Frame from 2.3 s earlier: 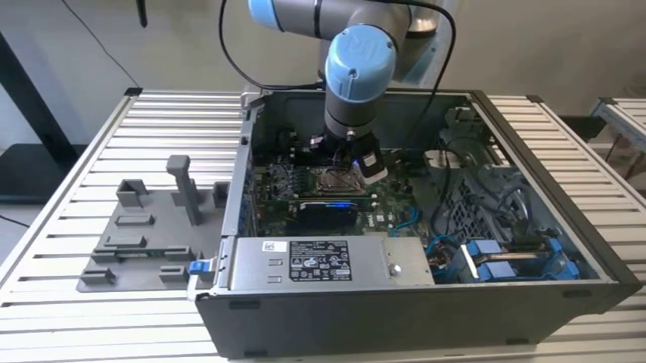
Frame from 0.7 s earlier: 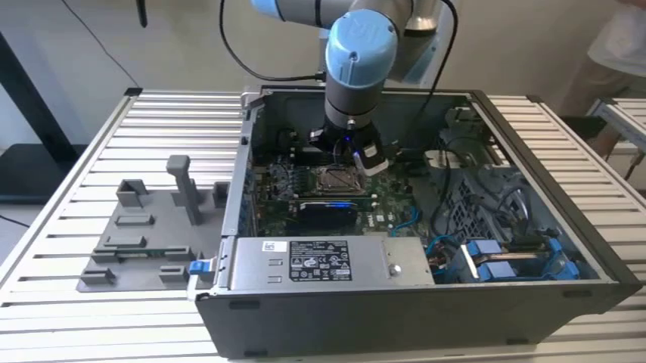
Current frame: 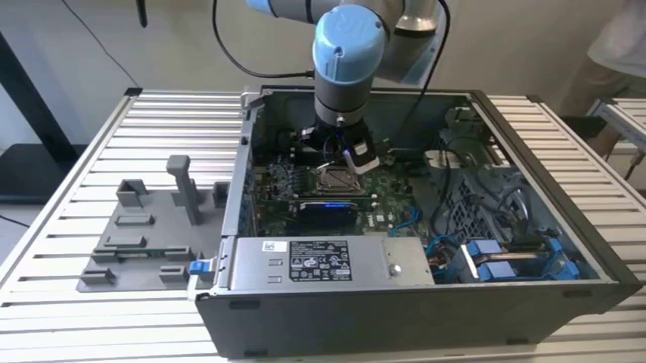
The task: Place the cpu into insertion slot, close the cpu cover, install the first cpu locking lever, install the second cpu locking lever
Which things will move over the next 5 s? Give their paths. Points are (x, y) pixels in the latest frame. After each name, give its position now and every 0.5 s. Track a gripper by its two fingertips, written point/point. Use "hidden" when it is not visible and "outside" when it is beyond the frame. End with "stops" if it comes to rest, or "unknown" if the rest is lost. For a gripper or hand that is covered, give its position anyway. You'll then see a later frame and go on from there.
gripper: (334, 158)/(334, 158) (324, 158)/(323, 158) (318, 159)/(318, 159) (318, 161)/(318, 161) stops

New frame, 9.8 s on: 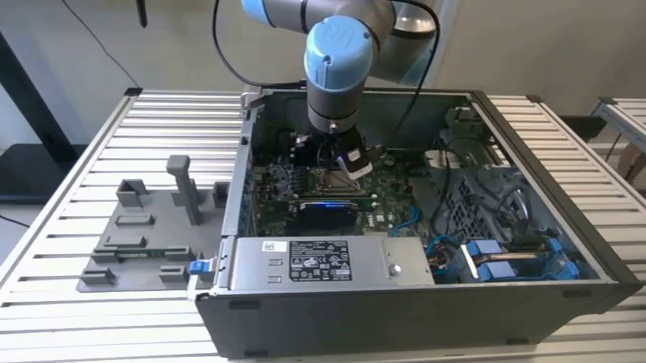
gripper: (328, 166)/(328, 166) (329, 166)/(328, 166) (329, 166)/(328, 166) (331, 166)/(330, 166) (333, 166)/(333, 166) (336, 165)/(335, 165) (338, 165)/(338, 165) stops

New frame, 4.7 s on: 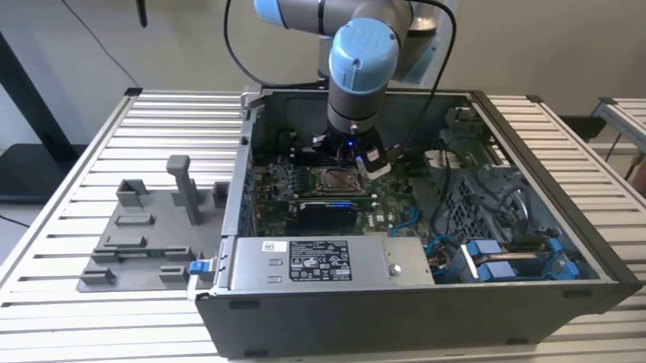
gripper: (343, 165)/(343, 165) (343, 165)/(343, 165) (343, 165)/(343, 165) (343, 165)/(343, 165) (343, 163)/(342, 163) (343, 160)/(342, 160) (343, 156)/(342, 156) (341, 155)/(341, 155) (337, 155)/(337, 155) (334, 153)/(334, 153) (330, 153)/(330, 153)

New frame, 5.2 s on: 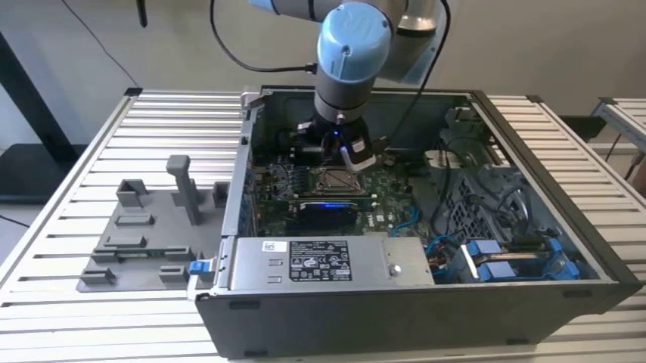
gripper: (328, 153)/(327, 153) (321, 153)/(320, 153) (318, 156)/(318, 156) (318, 160)/(317, 160) (318, 161)/(317, 161) (318, 162)/(318, 162) (318, 163)/(318, 163) (318, 164)/(318, 164) (320, 164)/(320, 164) stops

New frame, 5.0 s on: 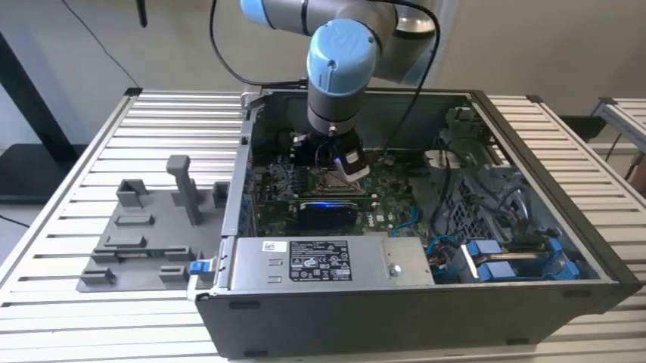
metal CPU locking lever: (329, 155) (331, 157) (333, 158) (335, 160) (336, 162) (337, 164) (338, 165) (338, 165) (337, 163) (334, 160) (331, 157)
gripper: (325, 165)/(325, 165) (327, 165)/(327, 165) (330, 165)/(330, 165) (332, 165)/(331, 165) (332, 165)/(332, 165) (335, 165)/(335, 165) (338, 165)/(338, 165) (338, 165)/(338, 165) (334, 164)/(334, 164) (329, 163)/(329, 163) (324, 163)/(324, 163)

